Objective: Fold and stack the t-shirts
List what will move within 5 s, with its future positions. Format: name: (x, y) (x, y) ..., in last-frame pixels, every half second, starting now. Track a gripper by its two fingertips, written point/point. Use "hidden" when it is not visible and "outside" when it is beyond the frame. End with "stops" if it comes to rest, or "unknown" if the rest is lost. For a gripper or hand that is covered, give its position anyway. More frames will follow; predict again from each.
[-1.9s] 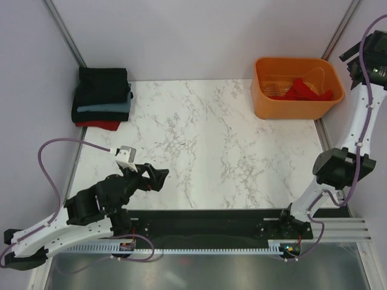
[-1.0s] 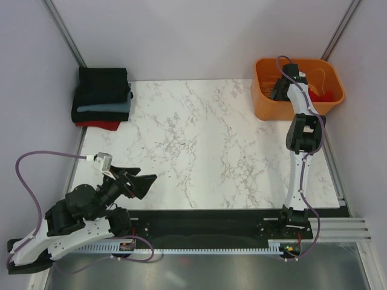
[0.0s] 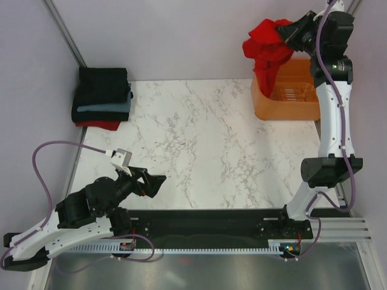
red t-shirt: (268, 51) (226, 128) (226, 134) (226, 137) (226, 137) (226, 137) (227, 136) (227, 138) (228, 141) (227, 141) (227, 128)
robot's left gripper: (148, 169)/(165, 175) (146, 169)/(163, 176) (147, 170)/(165, 176) (147, 170)/(165, 176) (148, 170)/(166, 177) (148, 170)/(166, 177) (149, 170)/(166, 177) (148, 168)/(167, 172) (176, 150)/(195, 152) (201, 117)/(217, 117) (217, 118)/(217, 118)
robot's right gripper: (280, 30)/(280, 30) (253, 104)/(265, 114) (251, 151)/(268, 159) (238, 161)/(253, 164) (242, 160)/(253, 163) (244, 161)/(246, 161) (238, 142)/(238, 142) (236, 200)/(236, 200) (245, 203)/(245, 203) (246, 176)/(246, 176) (253, 166)/(253, 166)

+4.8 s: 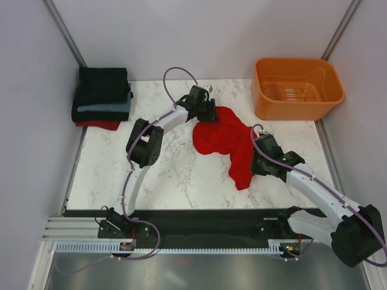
red t-shirt: (228, 140) (224, 104) (218, 122) (212, 153) (211, 156) (211, 156) (211, 156) (211, 156) (211, 156) (209, 154) (192, 134)
robot's left gripper: (213, 121)/(218, 121) (202, 83)/(202, 83) (145, 119)/(161, 122) (138, 161)/(152, 156) (153, 161)/(166, 158) (155, 149)/(166, 147) (184, 122)/(196, 121) (189, 127)/(198, 127) (193, 127)/(196, 127) (189, 123)/(189, 123) (144, 92)/(144, 92)
robot's right gripper: (251, 170)/(251, 170) (266, 107)/(266, 108) (288, 135)/(288, 135) (272, 159)/(272, 159) (266, 167)/(266, 167) (263, 165)/(263, 165) (260, 168)/(260, 168) (259, 169)/(259, 169) (259, 169)/(259, 169) (260, 163)/(260, 163) (278, 126)/(278, 126)

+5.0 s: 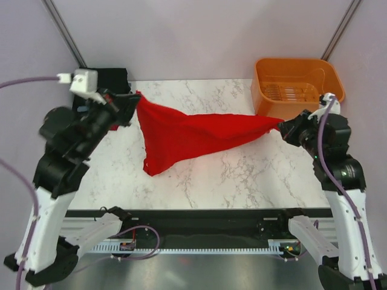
red t-shirt: (190, 132) (183, 169) (198, 183) (203, 181) (203, 182) (203, 182) (200, 170) (195, 158) (190, 148) stops
robot's left gripper: (140, 94)/(140, 94) (47, 144)/(47, 144) (23, 112)/(23, 112) (151, 56)/(151, 56) (154, 101)/(172, 100) (155, 149)/(170, 144) (157, 141)/(172, 136) (146, 120)/(159, 115) (146, 110)/(163, 105) (144, 186)/(160, 182) (155, 220)/(169, 219)
robot's right gripper: (280, 124)/(280, 124) (333, 141)/(333, 141) (355, 122)/(355, 122) (270, 96)/(273, 97) (259, 111)/(279, 118) (234, 142)/(252, 146) (223, 134)/(241, 137) (210, 109)/(225, 112) (207, 115)/(223, 118) (234, 158)/(253, 163) (246, 176)/(265, 184)

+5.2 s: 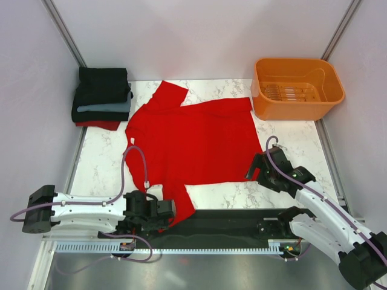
red t-shirt: (190, 148) (190, 147) (190, 147) (190, 147) (193, 147) (193, 142) (193, 139) (193, 133) (193, 130) stops
robot's left gripper: (154, 228)/(167, 227) (157, 228)/(158, 228) (163, 216)/(163, 216) (163, 214)/(163, 214) (164, 204)/(164, 204) (155, 177)/(155, 177) (149, 148)/(149, 148) (147, 127)/(147, 127) (147, 117)/(147, 117) (135, 116)/(151, 113) (132, 156)/(148, 150)
robot's right gripper: (246, 176)/(264, 184) (247, 178)/(266, 186) (256, 173)/(273, 184) (261, 170)/(268, 176) (267, 179)/(267, 179) (267, 165)/(267, 165) (263, 156)/(263, 156) (260, 140)/(260, 140) (260, 137)/(260, 137) (256, 125)/(273, 133) (255, 154)/(270, 162)

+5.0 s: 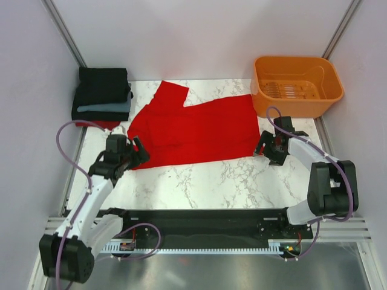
red t-shirt: (193, 129) (193, 129) (193, 129) (192, 132) (192, 143) (194, 158) stops
robot's left gripper: (133, 162)/(148, 155) (133, 174)/(146, 162) (129, 170)/(137, 160) (128, 153)/(128, 153) (120, 161)/(120, 161) (106, 175)/(115, 162) (122, 145)/(134, 135) (146, 98)/(157, 94) (153, 101)/(163, 98) (160, 103)/(164, 101) (162, 106)/(162, 106)
robot's right gripper: (254, 155)/(269, 163) (253, 148)/(264, 154) (257, 150)/(258, 150) (259, 152)/(259, 152) (265, 168)/(265, 168) (261, 177)/(273, 188) (260, 165)/(274, 177) (255, 163)/(269, 172) (253, 164)/(267, 171) (254, 161)/(269, 169) (256, 138)/(272, 146)

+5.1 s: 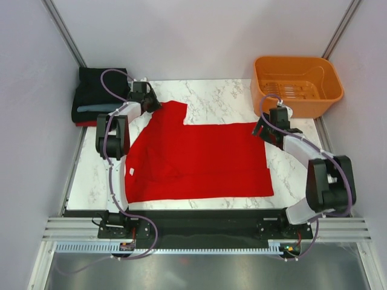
red t-shirt: (194, 158) (194, 158) (194, 158) (194, 158) (195, 160) (197, 166) (197, 171) (197, 172) (197, 172) (197, 169) (198, 166)
robot's left gripper: (162, 107)/(162, 107) (162, 106)/(162, 106) (162, 106)/(162, 106) (161, 108)/(161, 108) (154, 100)/(154, 100) (147, 130)/(147, 130) (140, 158)/(140, 158) (135, 168)/(140, 163) (145, 174)/(149, 169) (147, 174)/(151, 170) (149, 173)/(153, 169)
robot's right gripper: (255, 132)/(269, 139) (254, 124)/(266, 129) (258, 123)/(261, 124) (257, 124)/(257, 124) (256, 121)/(256, 121) (261, 136)/(261, 136) (265, 148)/(265, 148) (261, 148)/(279, 156) (235, 150)/(251, 153) (254, 152)/(273, 157) (237, 158)/(255, 161)

